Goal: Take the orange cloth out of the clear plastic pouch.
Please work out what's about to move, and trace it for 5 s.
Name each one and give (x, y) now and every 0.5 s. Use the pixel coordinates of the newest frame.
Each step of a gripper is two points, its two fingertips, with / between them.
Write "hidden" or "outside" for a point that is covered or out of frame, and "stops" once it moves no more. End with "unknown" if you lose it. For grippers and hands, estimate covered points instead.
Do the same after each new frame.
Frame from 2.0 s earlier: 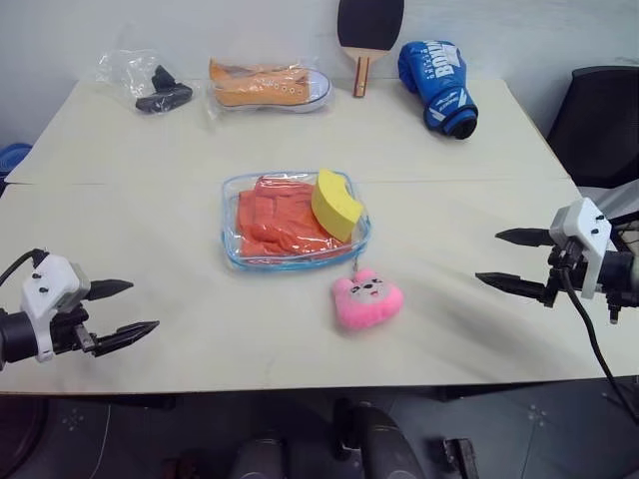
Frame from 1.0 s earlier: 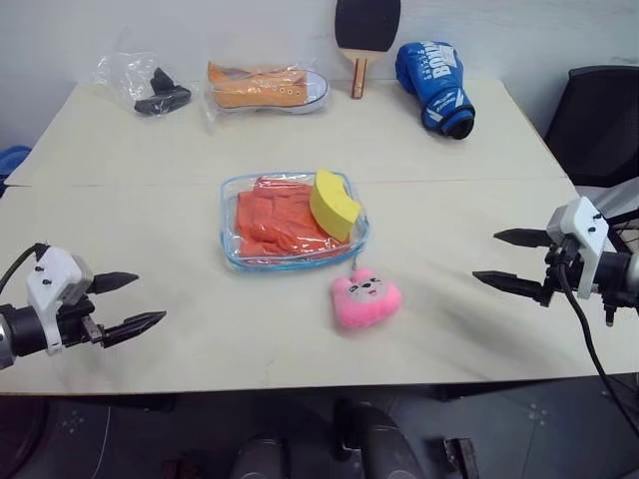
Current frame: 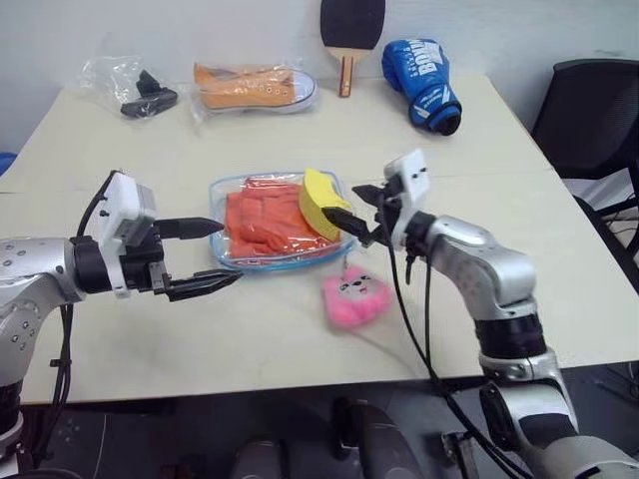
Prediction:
yellow curved sponge: (323, 204) (386, 218) (464, 236) (530, 257) (526, 257) (552, 271) hidden hidden hidden hidden hidden
clear plastic pouch with blue trim: (284, 221) (283, 221) (282, 221) (282, 221) (281, 221) (303, 220) (295, 222) (284, 230) stops
orange cloth: (280, 220) (280, 220) (280, 220) (282, 220) (280, 219) (301, 218) (294, 221) (284, 229) stops
pink plush keychain: (356, 298) (356, 298) (355, 297) (355, 296) (352, 297) (373, 300) stops
left gripper: (225, 227)/(244, 273) (250, 233)/(266, 279) (283, 238)/(296, 287) (313, 242)/(321, 293) (253, 231)/(264, 276) (245, 227)/(251, 268) (242, 256)/(242, 269) (226, 268)/(225, 273) (239, 268)/(237, 279) (271, 259)/(267, 281) (326, 262)/(319, 293)
right gripper: (351, 189)/(321, 210) (405, 208)/(375, 226) (480, 231)/(449, 244) (550, 249)/(503, 261) (517, 213)/(488, 256) (428, 244)/(422, 301) (431, 258)/(427, 313) (435, 268)/(434, 323) (437, 269)/(435, 324) (437, 267)/(435, 323) (442, 261)/(436, 314)

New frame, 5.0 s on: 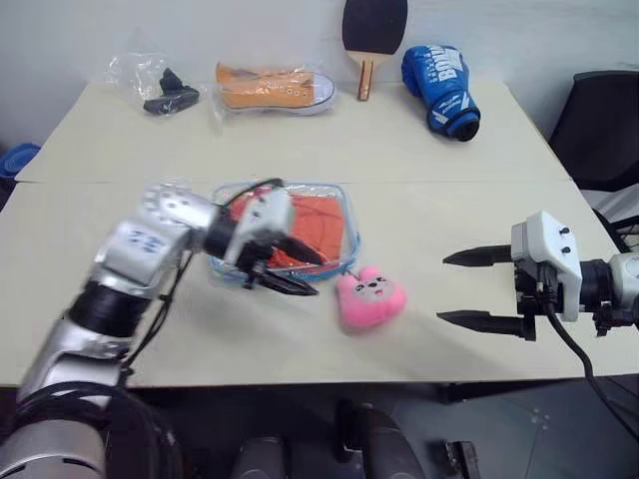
yellow curved sponge: hidden (545, 262) (545, 262) (542, 262) (537, 258) (535, 257) (532, 256) (532, 256) (529, 255) (532, 256) (536, 258)
clear plastic pouch with blue trim: (285, 234) (281, 234) (279, 234) (275, 233) (270, 233) (272, 233) (292, 237) (319, 254) (320, 259) (323, 259) (329, 259)
orange cloth: (285, 232) (281, 232) (280, 232) (275, 231) (273, 231) (274, 230) (295, 234) (321, 254) (321, 258) stops
pink plush keychain: (371, 298) (369, 302) (361, 305) (324, 311) (315, 300) (306, 301) (255, 292) (180, 284) (200, 292) (204, 293) (210, 291)
left gripper: (326, 262)/(319, 293) (368, 288)/(361, 313) (352, 298)/(350, 306) (312, 304)/(311, 313) (304, 295)/(303, 303) (294, 295)/(293, 302) (240, 282)/(239, 290) (163, 271)/(162, 280) (177, 284)/(182, 303) (200, 276)/(205, 318) (283, 256)/(271, 306)
right gripper: (442, 261)/(436, 314) (442, 267)/(431, 318) (422, 251)/(411, 301) (359, 230)/(352, 275) (337, 242)/(337, 272) (332, 248)/(337, 261) (353, 266)/(358, 271) (388, 287)/(394, 292) (391, 280)/(394, 305) (399, 266)/(395, 321) (402, 264)/(389, 319)

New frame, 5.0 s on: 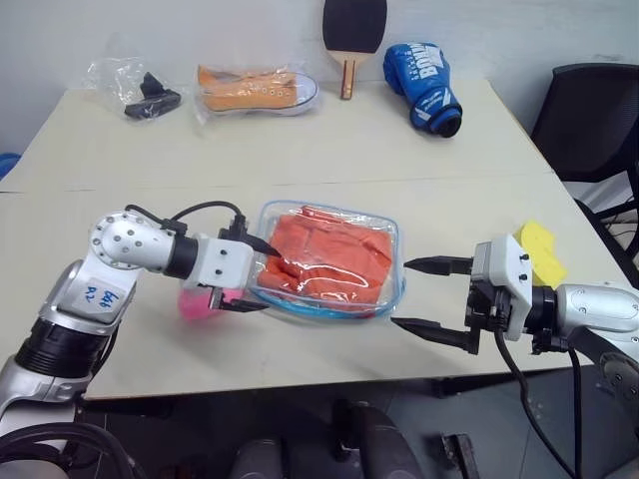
clear plastic pouch with blue trim: (329, 259) (333, 259) (344, 254) (354, 242) (359, 238) (363, 236) (366, 235) (359, 226) (345, 213) (281, 195) (294, 213)
orange cloth: (326, 258) (329, 258) (342, 253) (350, 240) (356, 236) (360, 236) (363, 236) (375, 259) (388, 295) (437, 268) (439, 249)
pink plush keychain: (210, 291) (211, 291) (221, 294) (237, 295) (245, 294) (250, 293) (255, 292) (258, 287) (259, 282) (258, 260) (265, 286)
left gripper: (283, 256)/(271, 306) (284, 264)/(274, 295) (303, 262)/(301, 272) (323, 253)/(322, 258) (333, 250)/(332, 254) (338, 246)/(337, 251) (340, 242)/(339, 246) (321, 228)/(320, 233) (288, 216)/(287, 221) (226, 201)/(225, 206) (256, 249)/(256, 254)
right gripper: (402, 264)/(389, 319) (406, 269)/(389, 322) (392, 271)/(377, 318) (376, 263)/(365, 288) (369, 261)/(354, 278) (367, 264)/(355, 274) (365, 267)/(359, 273) (388, 281)/(385, 286) (419, 298)/(420, 303) (472, 283)/(472, 289) (476, 261)/(472, 267)

